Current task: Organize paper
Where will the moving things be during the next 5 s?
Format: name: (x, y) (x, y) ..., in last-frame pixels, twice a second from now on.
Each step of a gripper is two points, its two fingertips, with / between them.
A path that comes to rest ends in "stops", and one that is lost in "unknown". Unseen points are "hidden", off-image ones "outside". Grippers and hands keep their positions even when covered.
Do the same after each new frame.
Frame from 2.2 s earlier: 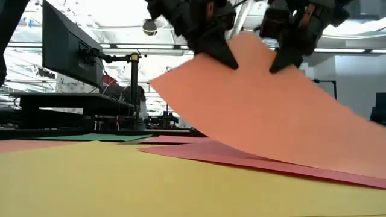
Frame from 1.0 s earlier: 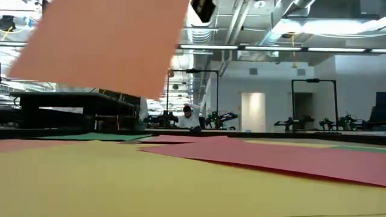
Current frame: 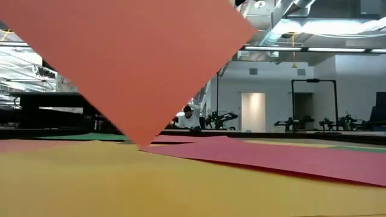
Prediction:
orange paper sheet: (127, 33) (156, 9) (169, 7) (166, 3) hidden (200, 2) (199, 2) (203, 2) hidden hidden hidden
yellow paper sheet: (145, 180) (145, 180) (145, 180) (145, 180) (145, 180) (145, 180) (146, 180) (148, 180) (150, 181) (151, 181) (156, 181)
left gripper: outside outside outside (61, 64)/(63, 60) (115, 102)/(119, 99) (99, 118)/(107, 116) (92, 139)/(103, 137) (97, 147)/(110, 146) (87, 131)/(103, 133) (78, 115)/(96, 120) (85, 131)/(105, 132)

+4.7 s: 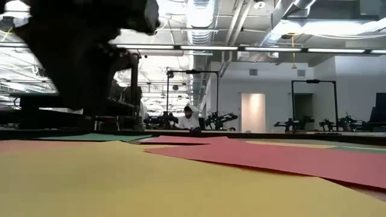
orange paper sheet: hidden hidden hidden hidden hidden (215, 2) hidden hidden (240, 2) (217, 6) (201, 6)
yellow paper sheet: (152, 181) (159, 181) (163, 181) stops
left gripper: (75, 109)/(93, 115) (91, 146)/(112, 144) (90, 135)/(115, 139) (67, 67)/(92, 69) (49, 5)/(72, 1) outside outside outside outside outside outside

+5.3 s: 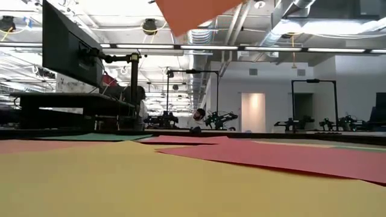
orange paper sheet: (193, 6) (137, 13) (81, 21) (51, 29) (45, 34) (39, 14) (18, 9) (47, 28) (76, 46) (105, 66) (133, 86)

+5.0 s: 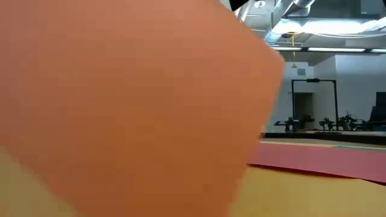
orange paper sheet: (136, 87) (154, 61) (153, 41) (169, 24) (169, 7) (160, 5) (160, 5) hidden hidden hidden (147, 1)

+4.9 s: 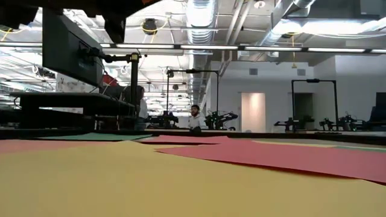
orange paper sheet: (147, 1) hidden (106, 4) (106, 3) (59, 24) (43, 46) (44, 85) (57, 139) (56, 137) (46, 135) (34, 124)
right gripper: outside outside outside (103, 7)/(103, 10) (75, 57)/(75, 60) (84, 81)/(86, 84) (90, 95)/(92, 97) (93, 100)/(95, 102) (90, 97)/(93, 101) (83, 91)/(93, 104) (80, 85)/(99, 112)

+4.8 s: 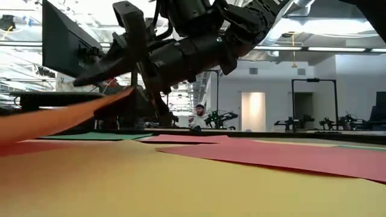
orange paper sheet: (33, 124) (37, 124) (41, 134) (45, 154) (45, 155) (47, 156) (48, 156) (48, 156) (44, 156) (34, 154) (30, 152)
yellow paper sheet: (163, 181) (163, 181) (163, 181) (163, 181) (163, 181) (174, 182) (182, 182) (182, 182) (179, 182) (168, 182) (163, 181)
right gripper: (74, 84)/(95, 113) (89, 87)/(107, 111) (116, 101)/(128, 114) (164, 139)/(164, 136) (166, 157)/(165, 152) (173, 163)/(174, 157) (177, 163)/(177, 158) (131, 143)/(136, 139) (104, 142)/(110, 140) (92, 152)/(97, 150) (84, 153)/(89, 151)

